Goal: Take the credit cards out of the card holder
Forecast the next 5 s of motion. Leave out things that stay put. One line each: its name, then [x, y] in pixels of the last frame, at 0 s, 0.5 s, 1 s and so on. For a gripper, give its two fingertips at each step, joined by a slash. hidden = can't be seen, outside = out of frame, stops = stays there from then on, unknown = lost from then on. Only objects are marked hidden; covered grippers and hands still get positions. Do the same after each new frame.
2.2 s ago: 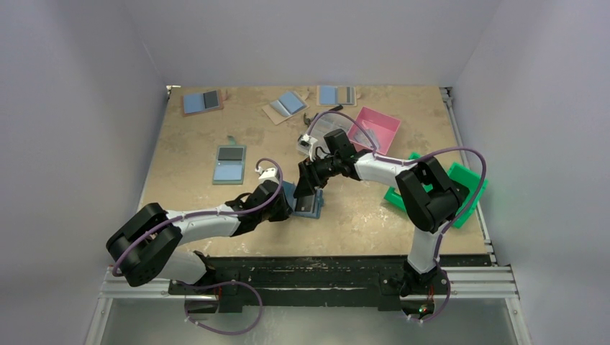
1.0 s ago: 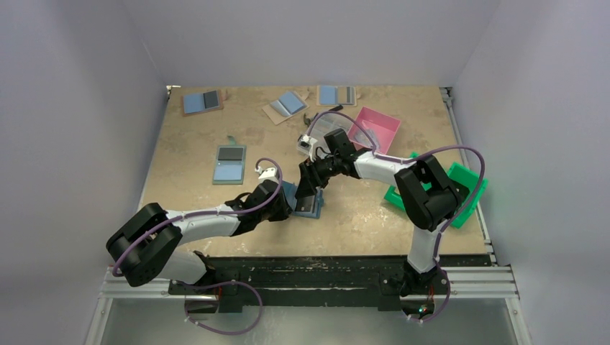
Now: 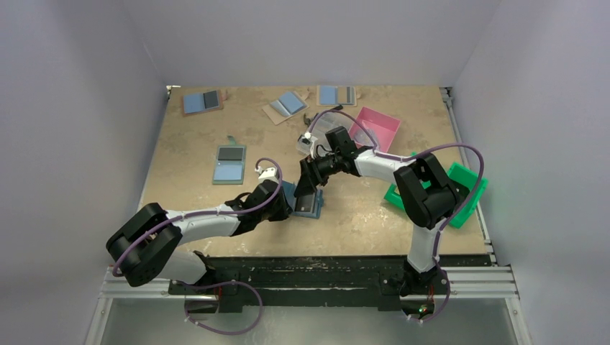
robot's left gripper: [289, 210]/[291, 209] [289, 209]/[292, 209] [289, 209]/[292, 209] [289, 207]/[293, 206] [287, 203]/[295, 202] [287, 205]/[297, 204] [287, 205]/[294, 205] [283, 205]/[290, 204] [283, 203]/[290, 202] [285, 194]/[298, 194] [295, 197]/[304, 197]

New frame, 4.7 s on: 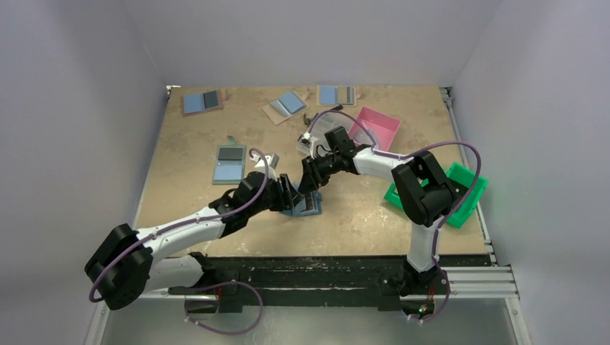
robot's left gripper: [291, 196]/[302, 196] [297, 194]/[305, 194] [300, 195]/[307, 195] [296, 197]/[302, 196] [289, 200]/[296, 200] [279, 206]/[284, 205] [275, 200]/[284, 199] [295, 194]/[300, 193] [285, 209]/[290, 208] stops

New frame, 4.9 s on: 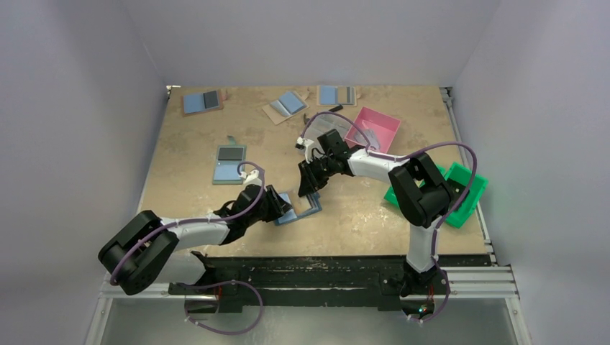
gold credit card: [300, 204] [300, 205] [300, 207] hidden hidden hidden [293, 214] [296, 209] stops
robot's left gripper: [286, 207]/[291, 205] [287, 207]/[292, 205] [283, 208]/[293, 202] [280, 210]/[288, 201] [282, 208]/[289, 199] [283, 209]/[287, 202] [282, 212]/[283, 210] [289, 202]/[290, 202] [296, 200]/[297, 200] stops
robot's right gripper: [299, 194]/[302, 192] [299, 196]/[301, 195] [296, 201]/[298, 199] [294, 208]/[296, 205] [291, 213]/[293, 210] [292, 217]/[294, 213] [291, 221]/[291, 216] [296, 206]/[297, 202] [302, 192]/[303, 188] [301, 195]/[302, 190] [300, 199]/[300, 194]

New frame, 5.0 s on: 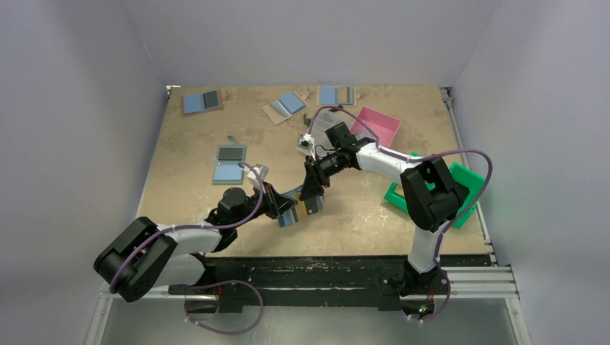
blue card holder: [299, 205] [299, 204] [298, 205] [298, 206] [298, 207] [298, 208] [297, 211] [289, 223] [286, 221] [285, 216] [285, 214]
gold credit card: [300, 208] [301, 208] [300, 208] [300, 208] [300, 208] [301, 209] [304, 210] [309, 206] [361, 161] [397, 169] [410, 180]
black credit card: [311, 203] [311, 202] [311, 204] [311, 204] [311, 204] [311, 205] [310, 207] [293, 212] [293, 211] stops
robot's left gripper: [296, 200]/[296, 200] [296, 198]/[296, 199] [291, 197]/[296, 198] [289, 201]/[292, 202] [289, 202]/[291, 203] [289, 204]/[289, 205] [286, 209]/[286, 209] [279, 214]/[279, 214] [278, 210]/[279, 210] [285, 202]/[285, 202] [287, 203]/[287, 203]
robot's right gripper: [300, 199]/[300, 194] [300, 198]/[300, 198] [299, 199]/[299, 199] [300, 199]/[300, 199] [300, 199]/[300, 199] [301, 199]/[301, 199] [304, 200]/[304, 200] [310, 197]/[310, 197] [360, 156]/[360, 155] [411, 162]/[412, 162] [414, 176]/[414, 176]

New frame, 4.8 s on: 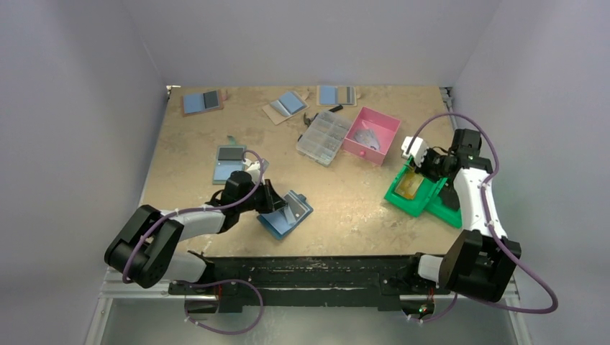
blue card holder: [285, 214] [285, 214] [289, 210] [295, 204] [296, 204] [290, 205] stops
robot's left gripper: [286, 203]/[287, 203] [287, 203]/[288, 203] [288, 204]/[288, 204] [302, 193]/[302, 193] [292, 201]/[292, 201] [279, 200]/[282, 200] [257, 181]/[277, 180] [279, 193]/[287, 192] [284, 203]/[290, 201] stops
robot's right gripper: [416, 168]/[416, 168] [412, 189]/[413, 175] [385, 201]/[383, 172] [338, 197]/[338, 190] [315, 202]/[315, 199] [305, 207]/[305, 203] stops

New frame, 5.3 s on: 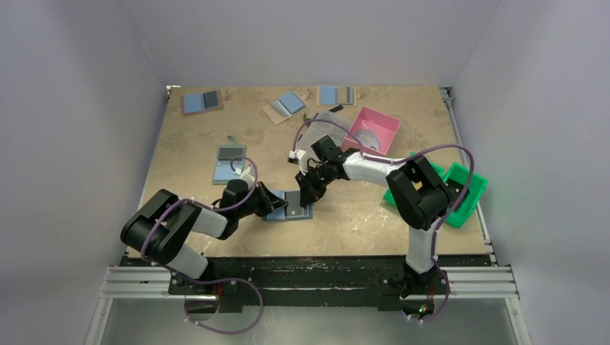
black credit card: [295, 204] [288, 205] [286, 206] [284, 206] [282, 206] [279, 207] [269, 207] [274, 200] [289, 200] [306, 203] [313, 205]
robot's left gripper: [285, 202]/[286, 202] [279, 207]/[279, 206] [277, 208]/[279, 207] [278, 209]/[281, 206] [280, 208]/[280, 207] [275, 209]/[275, 209] [263, 206]/[264, 206] [266, 200]/[267, 200] [282, 196]/[283, 196] [301, 201]/[302, 201] [310, 203]/[310, 203]
robot's right gripper: [302, 205]/[303, 204] [297, 206]/[300, 202] [297, 207]/[300, 202] [298, 205]/[299, 202] [298, 205]/[299, 203] [298, 205]/[299, 203] [297, 207]/[299, 202] [307, 214]/[307, 206] [319, 204]/[314, 188] [324, 201]/[318, 185] [323, 202]/[318, 187]

